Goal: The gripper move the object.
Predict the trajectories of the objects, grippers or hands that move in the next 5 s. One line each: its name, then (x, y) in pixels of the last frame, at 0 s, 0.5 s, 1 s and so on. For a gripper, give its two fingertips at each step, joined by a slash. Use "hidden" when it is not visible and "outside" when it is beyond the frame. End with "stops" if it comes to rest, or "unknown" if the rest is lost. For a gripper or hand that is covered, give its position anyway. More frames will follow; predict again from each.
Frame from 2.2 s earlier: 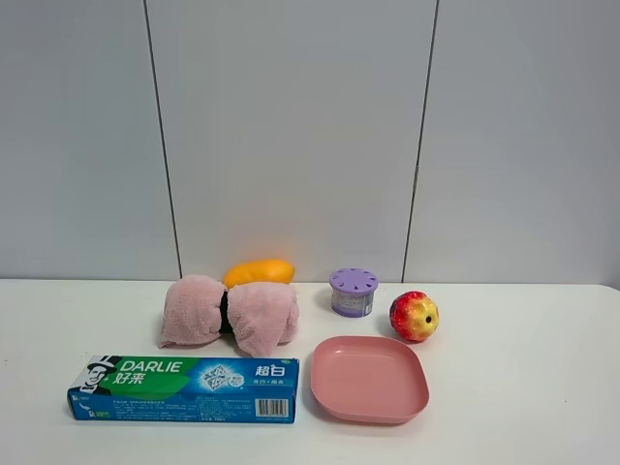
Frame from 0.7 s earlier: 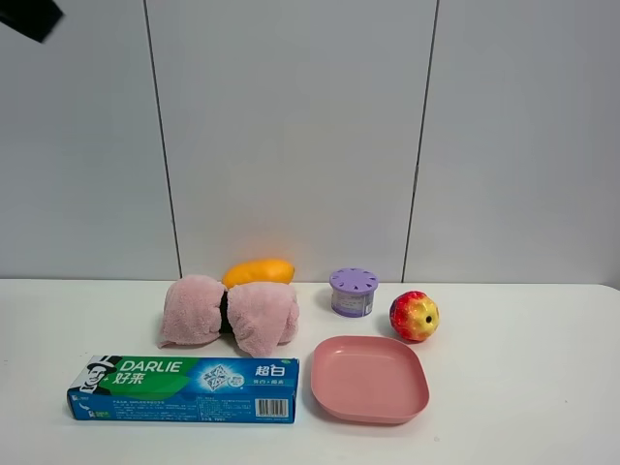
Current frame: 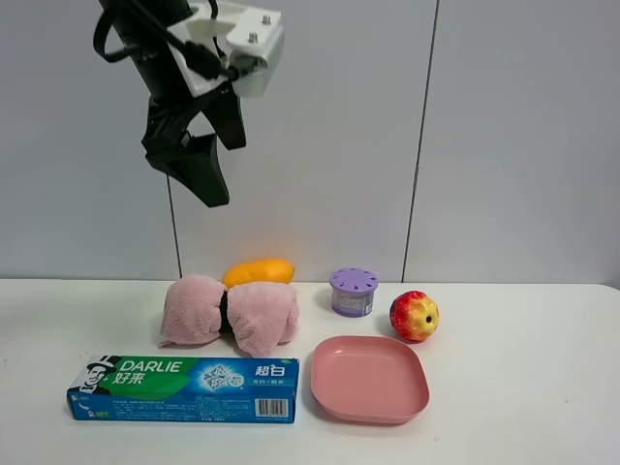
rolled pink towel: (230, 314) (230, 314) (230, 314) (230, 314) (230, 314) (230, 314) (229, 314) (227, 314) (259, 247) (309, 141) (385, 149)
black robot gripper: (219, 204)/(237, 147) (225, 240)/(244, 188) (231, 275)/(250, 229) (235, 310)/(255, 268) (230, 332)/(250, 293) (227, 339)/(245, 302) (229, 340)/(243, 309) (227, 339)/(236, 317) (269, 264)/(266, 252) (336, 148)/(317, 144) (416, 144)/(387, 145)

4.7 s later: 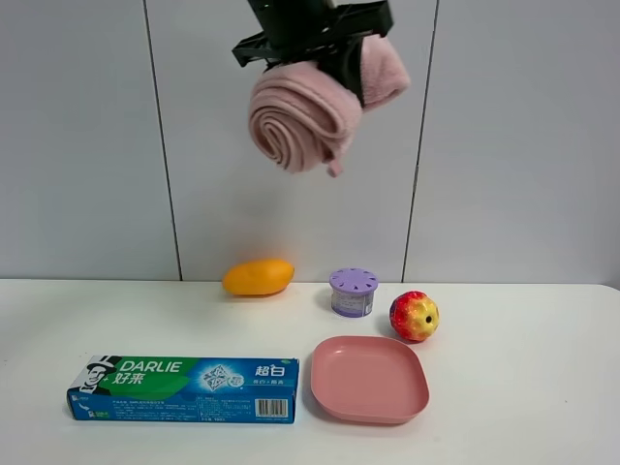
rolled pink towel: (326, 104) (418, 174) (421, 232) (455, 308) (489, 359) (524, 371) (518, 377) (511, 382) (505, 384) (503, 377) (503, 376)
black robot gripper: (360, 107)/(335, 105) (447, 165)/(416, 168) (441, 220)/(401, 224) (469, 296)/(427, 299) (497, 346)/(455, 351) (527, 358)/(485, 367) (522, 364)/(481, 375) (516, 370)/(475, 381) (521, 370)/(466, 384) (532, 365)/(462, 377) (540, 326)/(465, 340)

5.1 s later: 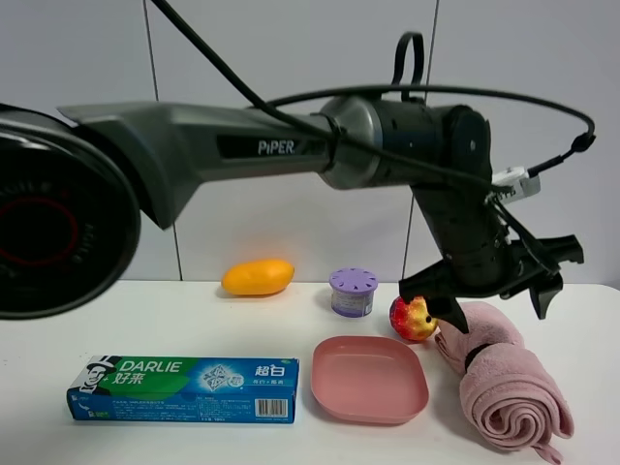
black robot gripper: (542, 319)/(466, 333) (449, 173)/(379, 168) (314, 61)/(248, 45) (144, 42)/(76, 18) outside outside outside outside outside outside outside

